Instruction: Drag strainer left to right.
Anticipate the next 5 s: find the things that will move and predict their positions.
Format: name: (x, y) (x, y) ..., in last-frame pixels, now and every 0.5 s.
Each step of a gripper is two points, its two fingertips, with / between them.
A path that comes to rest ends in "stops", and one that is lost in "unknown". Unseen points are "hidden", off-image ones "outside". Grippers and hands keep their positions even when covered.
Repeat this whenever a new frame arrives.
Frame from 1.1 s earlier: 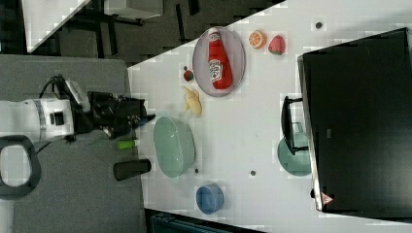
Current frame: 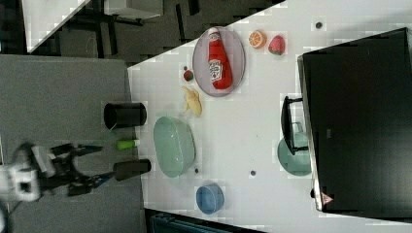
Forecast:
green oval strainer: (174, 146) (174, 146) (174, 146) (174, 146) (174, 146) (176, 146) (181, 143) (188, 141) (199, 138) (210, 136) (221, 134)
black robot gripper: (102, 148)/(113, 174) (125, 145)/(131, 170) (148, 141)/(149, 166) (161, 135)/(164, 160) (174, 129)/(179, 154) (179, 131)/(183, 157) (185, 128)/(188, 155) (193, 125)/(197, 153) (205, 122)/(209, 151) (217, 119)/(221, 149) (230, 116)/(233, 147)

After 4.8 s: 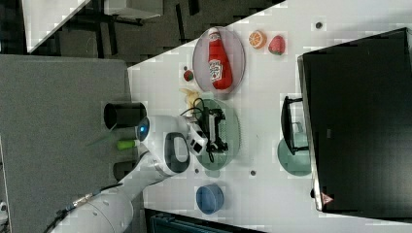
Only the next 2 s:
green oval strainer: (216, 135) (228, 133) (240, 132) (244, 132) (246, 133)
black robot gripper: (225, 116)/(228, 147) (239, 115)/(241, 147) (253, 114)/(255, 147) (248, 114)/(253, 145) (239, 115)/(248, 143)

